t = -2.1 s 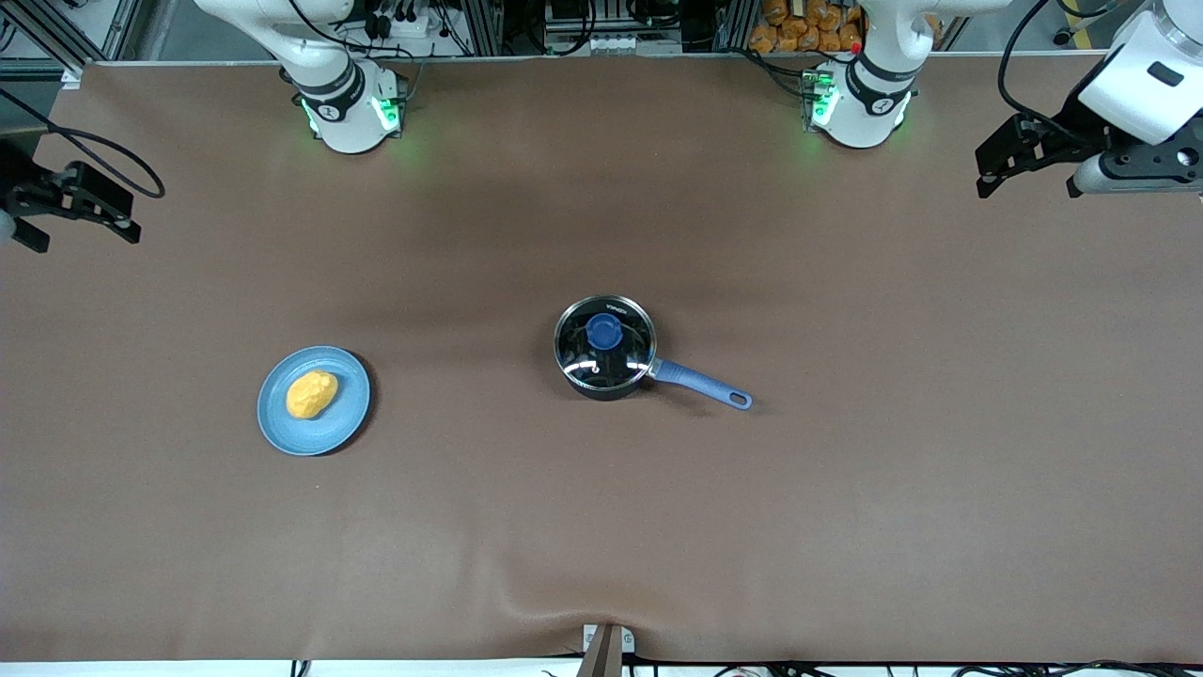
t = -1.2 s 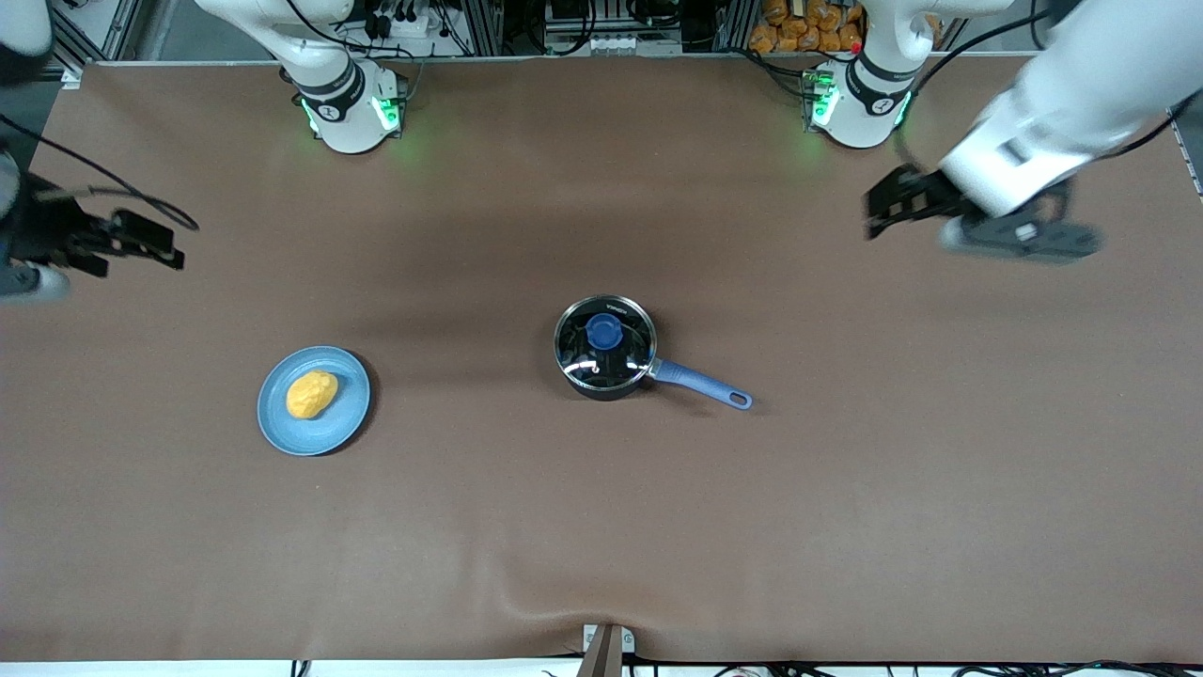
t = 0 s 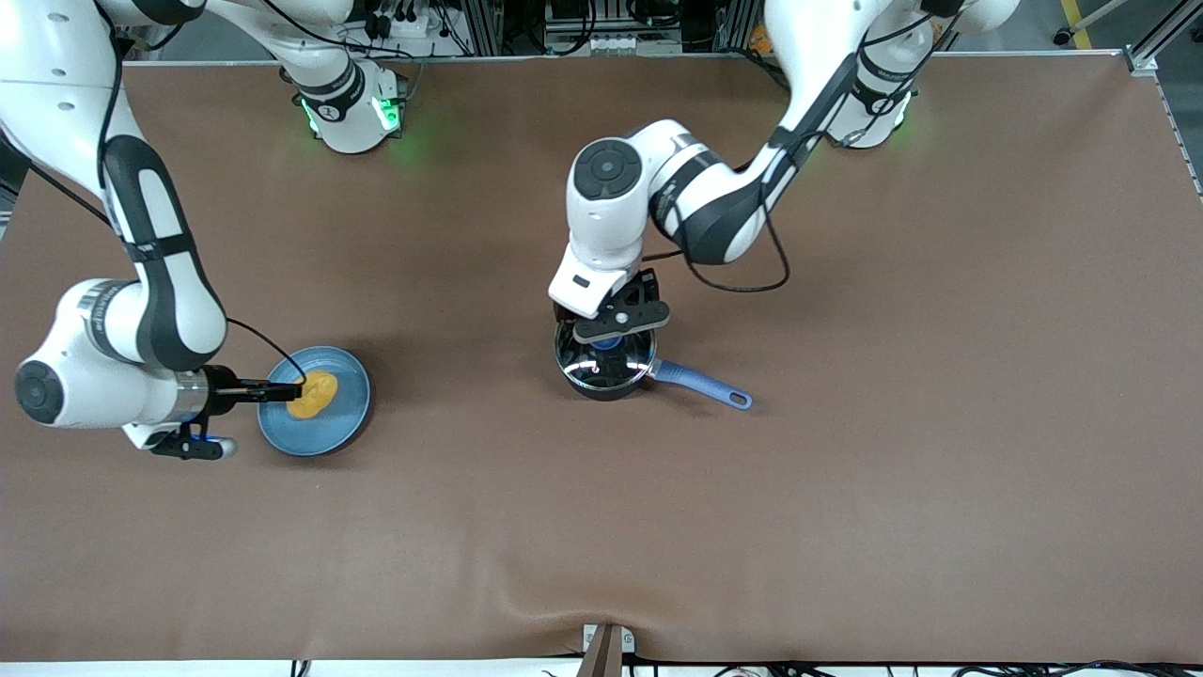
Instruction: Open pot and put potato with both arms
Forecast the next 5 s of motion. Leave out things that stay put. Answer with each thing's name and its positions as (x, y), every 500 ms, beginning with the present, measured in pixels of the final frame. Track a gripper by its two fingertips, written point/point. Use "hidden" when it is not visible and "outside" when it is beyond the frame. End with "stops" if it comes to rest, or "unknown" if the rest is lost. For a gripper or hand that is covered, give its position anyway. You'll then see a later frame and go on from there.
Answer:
yellow potato: (312, 393) (312, 393) (312, 393) (314, 397) (325, 406) (424, 391) (542, 353) (593, 355) (605, 366) stops
glass lid with blue knob: (605, 344) (605, 344) (605, 344) (619, 345) (690, 351) (887, 372) (913, 384) (888, 380) (878, 384) stops
robot's left gripper: (577, 323)/(631, 311) (579, 335)/(631, 323) (580, 339)/(629, 327) (584, 340)/(616, 333) (666, 341)/(708, 334) (872, 370)/(916, 364) (912, 385)/(948, 382) (881, 377)/(913, 376) (870, 380)/(902, 380) (905, 385)/(962, 383) (973, 351)/(1045, 346)
robot's right gripper: (253, 387)/(297, 390) (280, 383)/(320, 388) (286, 385)/(325, 391) (306, 383)/(330, 386) (315, 394)/(341, 394) (408, 376)/(439, 374) (532, 341)/(564, 340) (578, 342)/(610, 341) (592, 353)/(623, 352) stops

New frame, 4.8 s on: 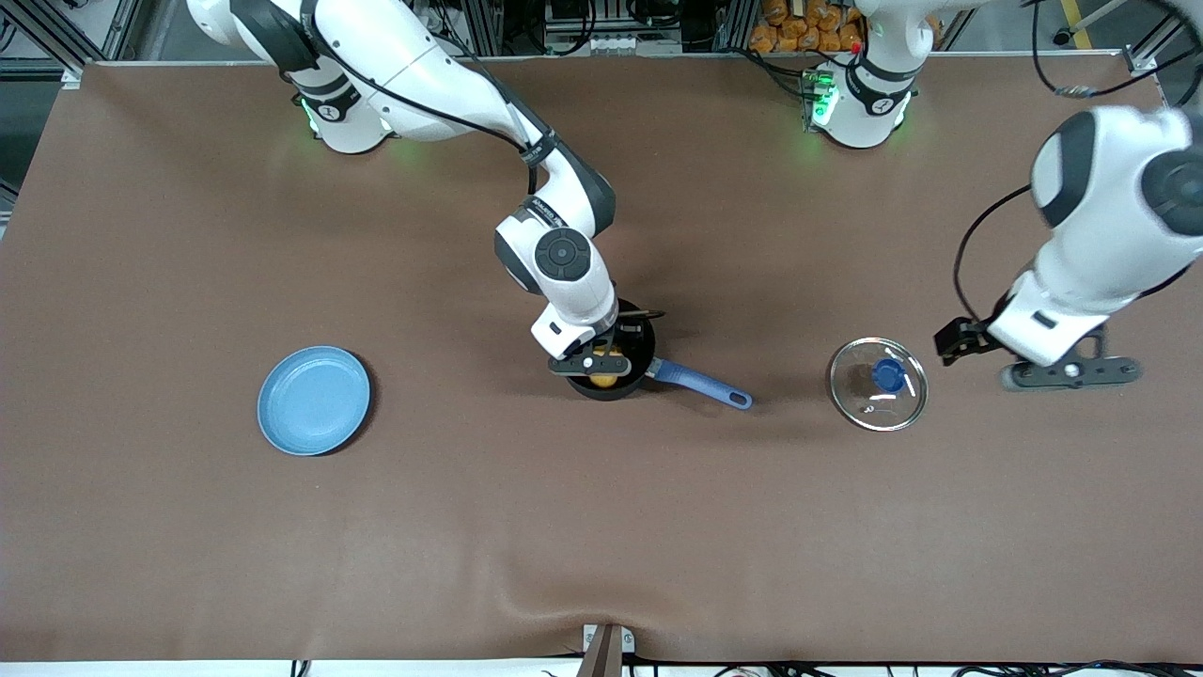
robot's left gripper: (948, 360)/(1017, 357) (1009, 319)/(1086, 313) (1024, 281)/(1104, 275) (1059, 227)/(1144, 220) (1048, 213)/(1132, 208) (1025, 211)/(1110, 209) (1016, 210)/(1101, 210) (1009, 210)/(1094, 210) (1011, 211)/(1096, 211) (994, 234)/(1075, 234) (972, 262)/(1049, 262)
robot's right gripper: (590, 350)/(626, 350) (571, 356)/(621, 355) (490, 351)/(549, 358) (307, 366)/(374, 371) (126, 344)/(201, 342) (119, 336)/(193, 331) (118, 331)/(191, 325) (76, 304)/(153, 301) (72, 303)/(149, 300) (66, 302)/(143, 299) (62, 302)/(139, 299)

